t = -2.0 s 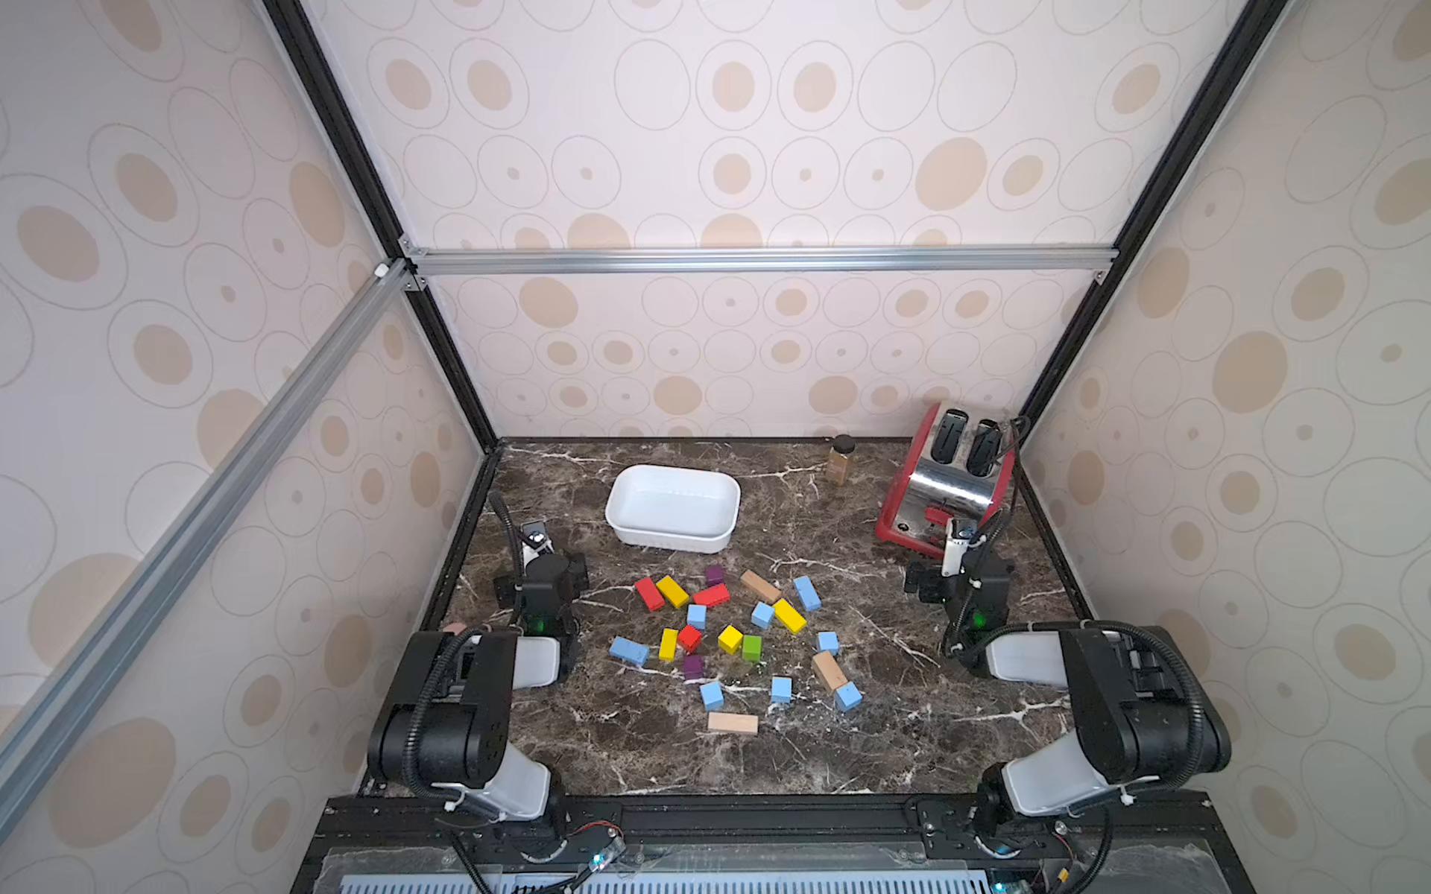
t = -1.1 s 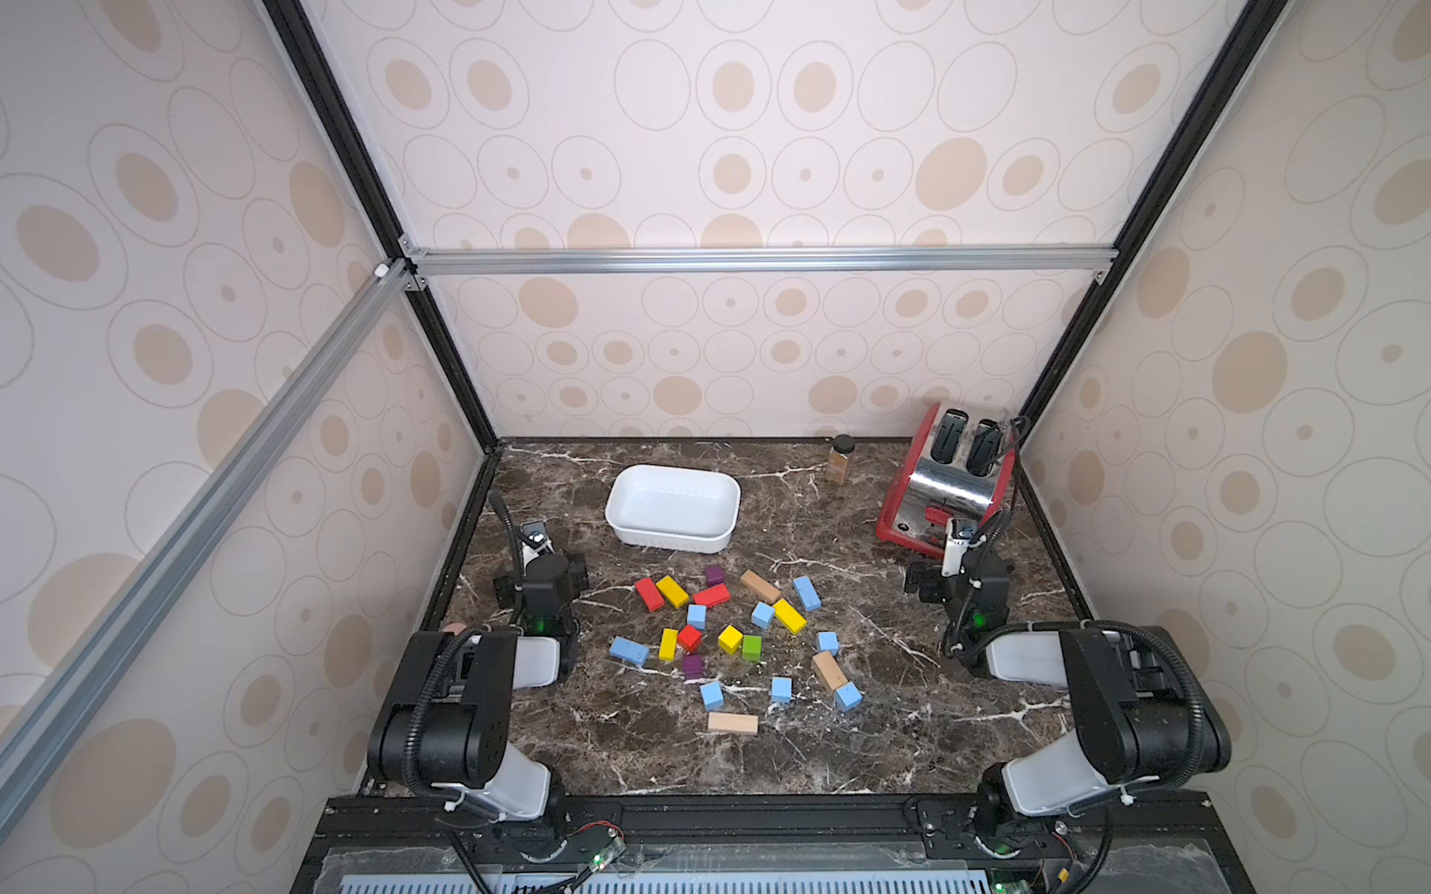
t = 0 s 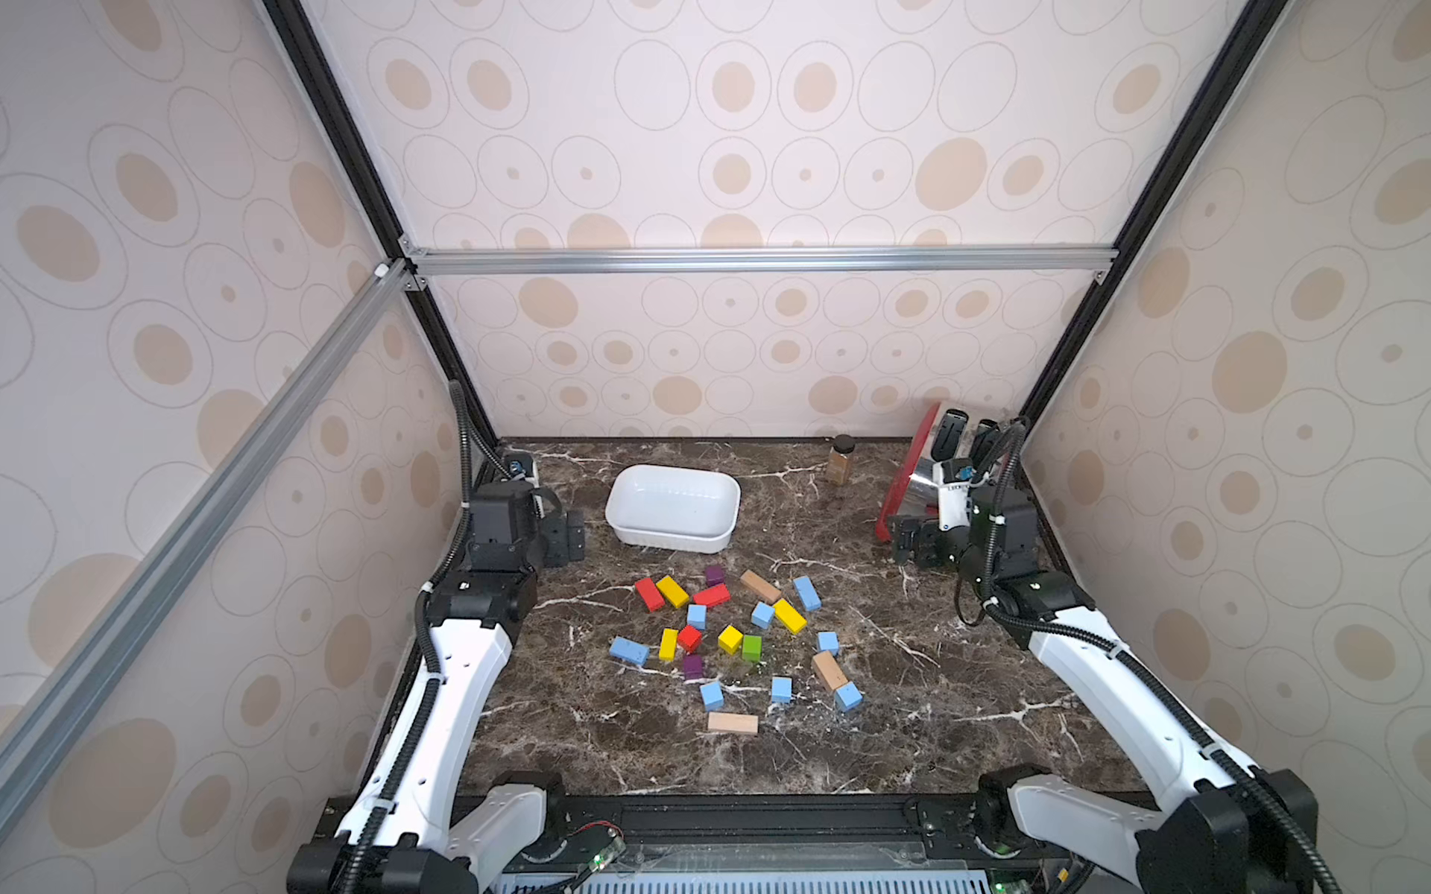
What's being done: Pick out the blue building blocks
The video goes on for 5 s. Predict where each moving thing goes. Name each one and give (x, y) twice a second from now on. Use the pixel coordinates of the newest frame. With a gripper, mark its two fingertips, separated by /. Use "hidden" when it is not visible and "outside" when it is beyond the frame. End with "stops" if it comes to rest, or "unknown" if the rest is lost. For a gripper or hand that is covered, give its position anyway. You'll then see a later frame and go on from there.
robot's left gripper: (506, 525)/(571, 519) (530, 580)/(594, 577) (587, 604)/(644, 612) (600, 635)/(656, 643) (601, 652)/(655, 659) (599, 659)/(650, 667) (605, 655)/(647, 658) (610, 653)/(646, 655) (612, 654)/(645, 654) (610, 648)/(643, 648) (611, 591)/(644, 592)
robot's right gripper: (888, 519)/(942, 512) (836, 573)/(884, 559) (813, 603)/(859, 589) (808, 619)/(852, 607) (805, 620)/(849, 609) (804, 620)/(848, 609) (803, 618)/(846, 607) (800, 619)/(842, 608) (797, 620)/(839, 609) (794, 619)/(835, 607) (780, 587)/(818, 573)

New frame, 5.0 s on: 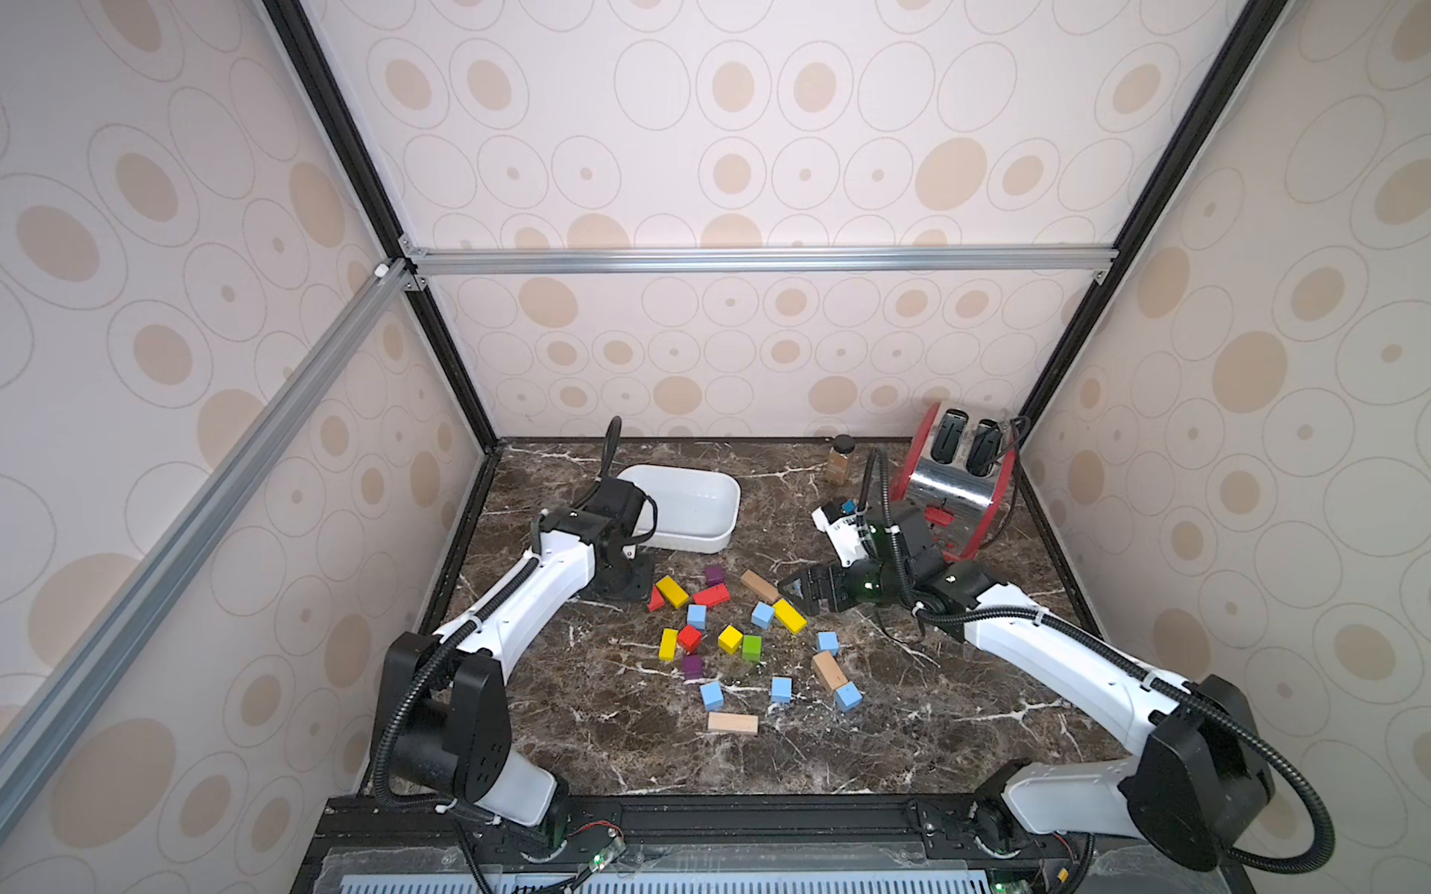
robot's left gripper: (611, 592)/(644, 592) (616, 527)/(650, 528) (629, 496)/(661, 498) (638, 496)/(668, 497) (643, 507)/(671, 507) (644, 515)/(672, 515) (648, 521)/(676, 519) (649, 522)/(677, 521) (643, 521)/(686, 518) (637, 474)/(687, 469) (629, 472)/(683, 474)
robot's right gripper: (780, 587)/(818, 573) (763, 543)/(802, 526) (753, 521)/(793, 503) (746, 525)/(785, 509) (751, 534)/(791, 519) (753, 536)/(792, 523) (756, 541)/(796, 528) (758, 546)/(798, 533) (763, 547)/(804, 534) (774, 548)/(817, 533) (794, 553)/(840, 534)

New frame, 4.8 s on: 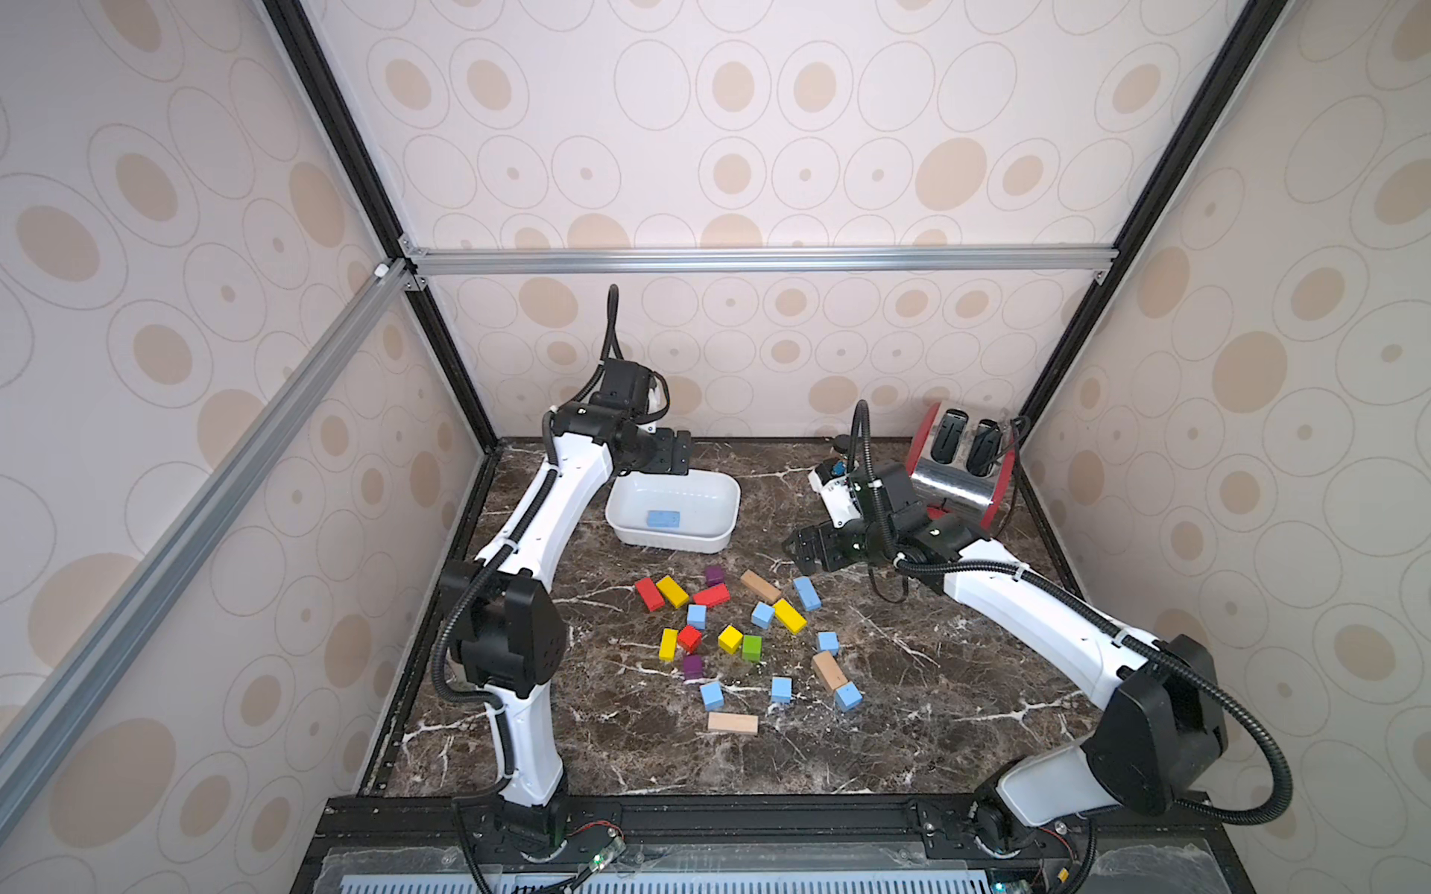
robot's left gripper: (632, 460)/(684, 459) (644, 501)/(698, 514) (645, 553)/(701, 568) (634, 601)/(691, 608) (653, 616)/(705, 615) (667, 622)/(714, 620) (674, 620)/(714, 620) (680, 620)/(713, 620) (685, 621)/(710, 621) stops
robot's right gripper: (784, 546)/(830, 529) (800, 560)/(844, 539) (805, 614)/(845, 590) (799, 641)/(836, 618) (791, 644)/(827, 623) stops

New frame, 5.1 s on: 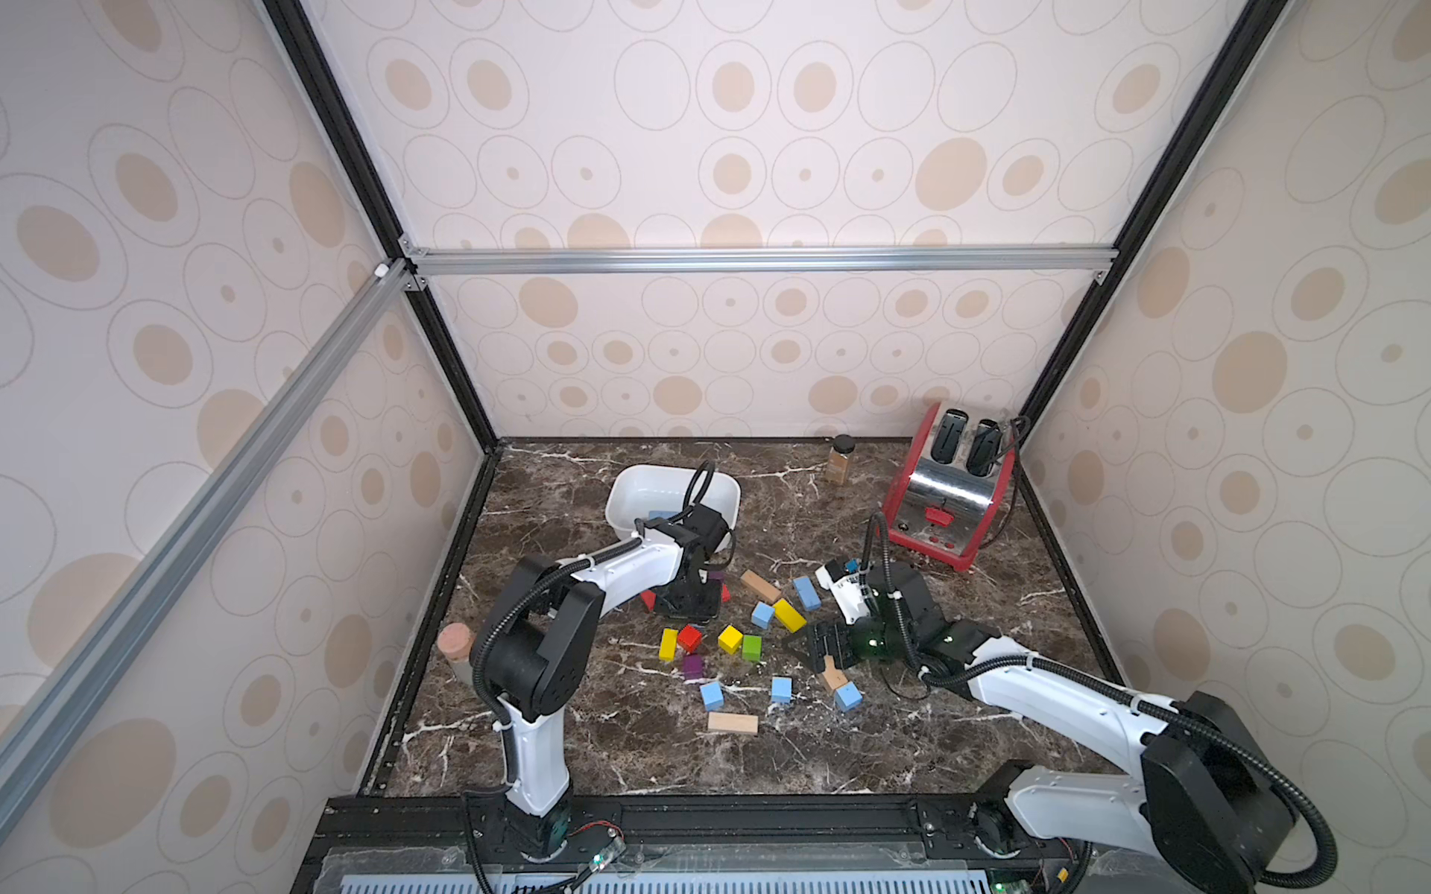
robot's left gripper: (692, 622)/(707, 622) (690, 622)/(705, 622) (686, 593)/(701, 594) (679, 548)/(695, 550) (665, 509)/(681, 509) (672, 488)/(687, 489) (664, 501)/(677, 501) (661, 503)/(675, 503) (661, 510)/(674, 510) (661, 512)/(677, 512) (650, 511)/(686, 510)
robot's right gripper: (785, 644)/(820, 630) (784, 645)/(819, 631) (777, 624)/(811, 607) (767, 585)/(801, 564) (750, 556)/(785, 538) (755, 542)/(792, 530) (750, 543)/(786, 535) (740, 541)/(775, 534) stops

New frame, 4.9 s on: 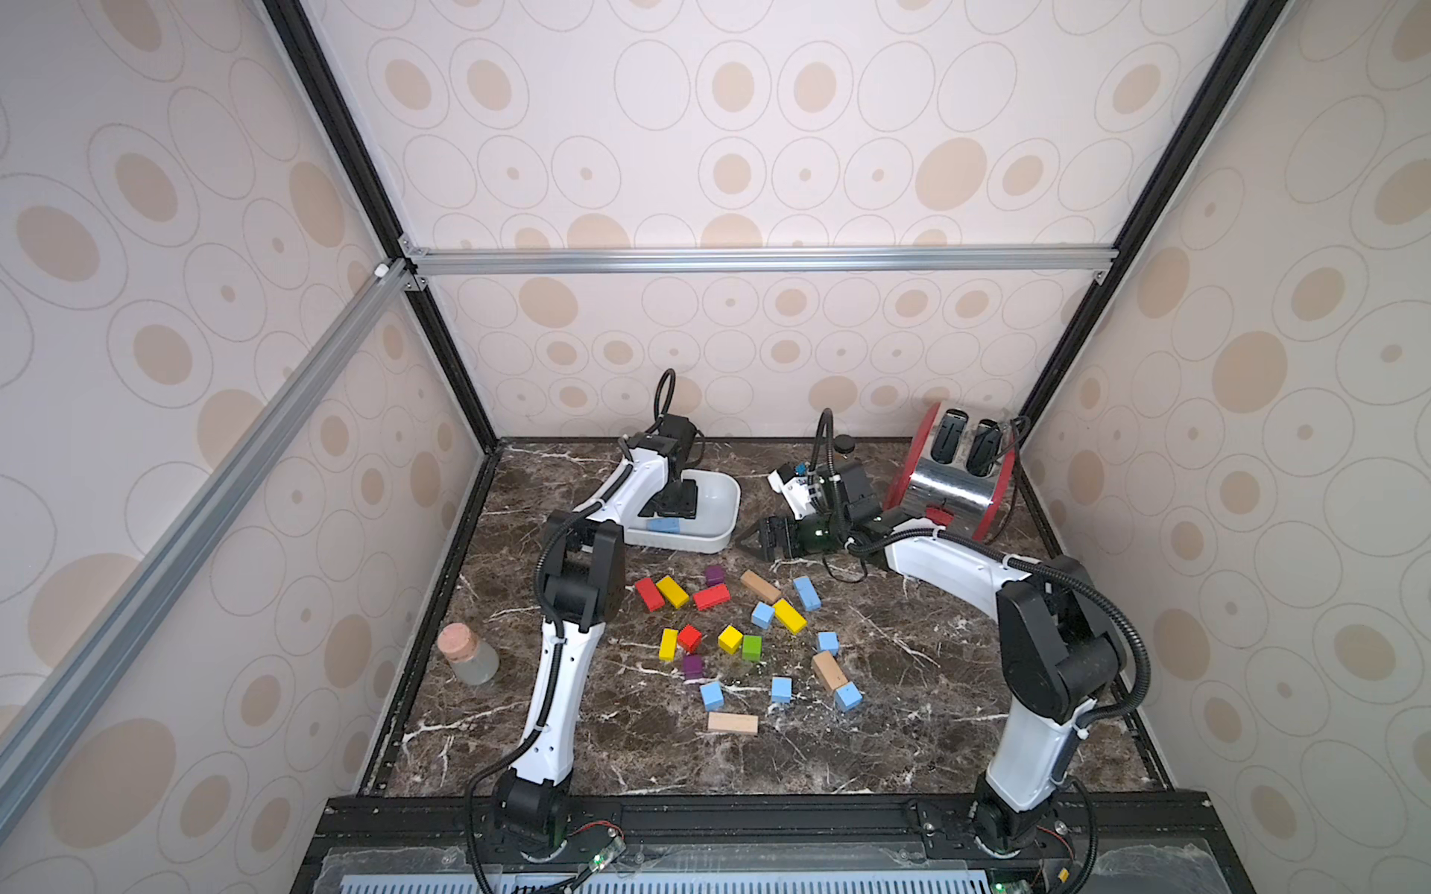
robot's left gripper: (654, 513)/(684, 513) (637, 486)/(688, 484) (642, 493)/(698, 496) (636, 544)/(695, 546) (663, 610)/(722, 613) (665, 664)/(721, 656) (681, 684)/(731, 673) (685, 698)/(731, 687) (693, 703)/(730, 695) (705, 699)/(728, 694) (705, 699)/(730, 694)
robot's right gripper: (738, 543)/(770, 538) (754, 537)/(787, 526) (783, 560)/(819, 544) (802, 605)/(839, 583) (810, 641)/(849, 618) (815, 678)/(853, 654) (803, 694)/(839, 672) stops

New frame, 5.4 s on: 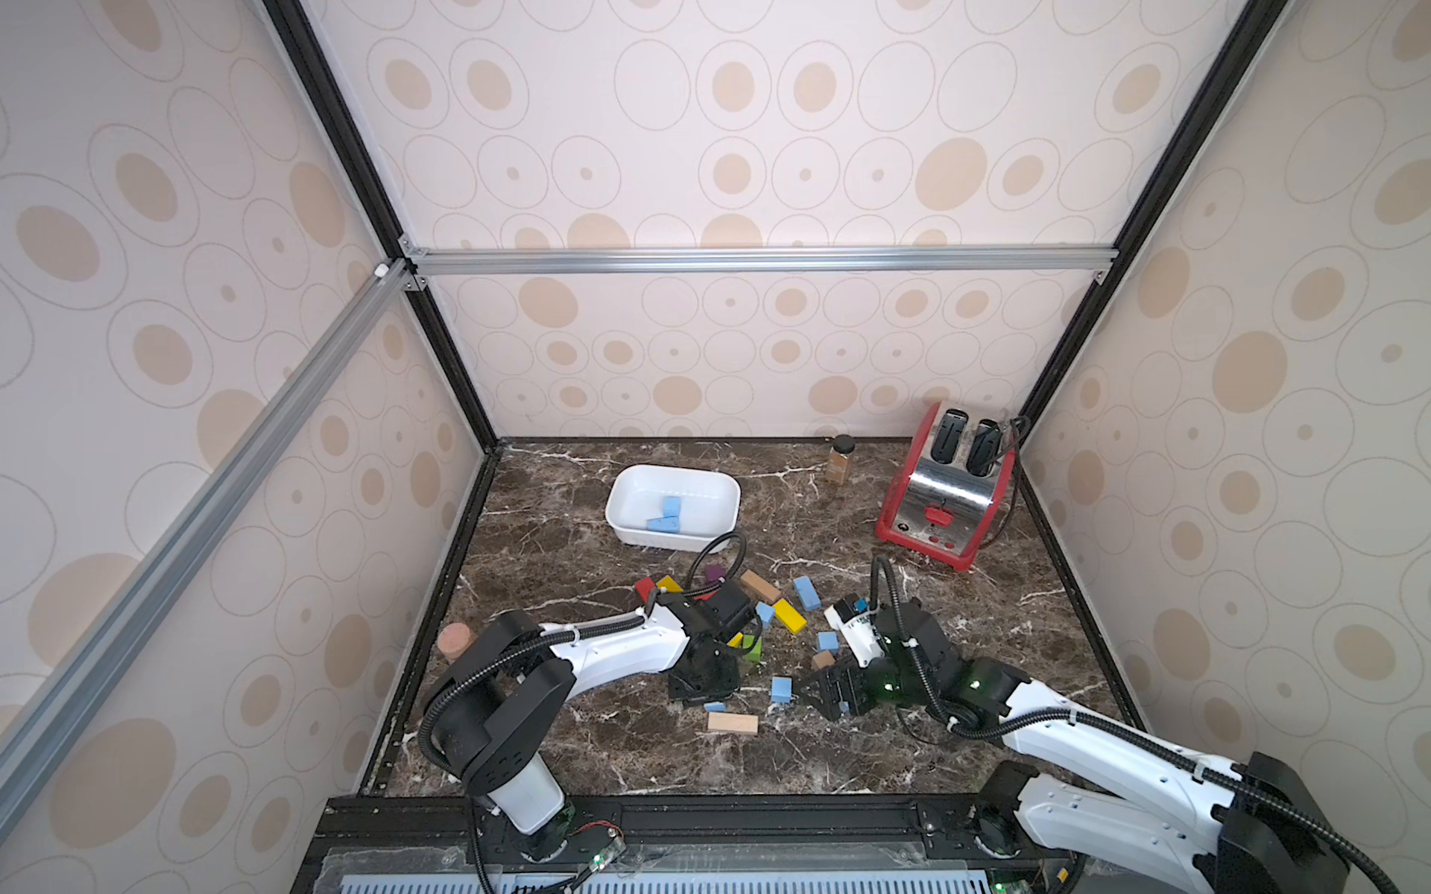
blue cube: (713, 700) (711, 691) hidden hidden hidden hidden hidden hidden hidden (651, 505) (653, 507)
robot's left gripper: (708, 700)/(725, 697) (704, 694)/(721, 691) (702, 665)/(719, 662) (679, 611)/(696, 609) (658, 557)/(676, 555) (638, 521)/(654, 518) (639, 498)/(654, 496) (633, 487)/(648, 485) (636, 496)/(649, 493) stops
robot's right gripper: (797, 688)/(834, 668) (797, 687)/(834, 668) (792, 671)/(828, 651) (778, 640)/(815, 618) (752, 596)/(791, 574) (756, 549)/(797, 537) (755, 521)/(793, 513) (751, 528)/(789, 522) stops

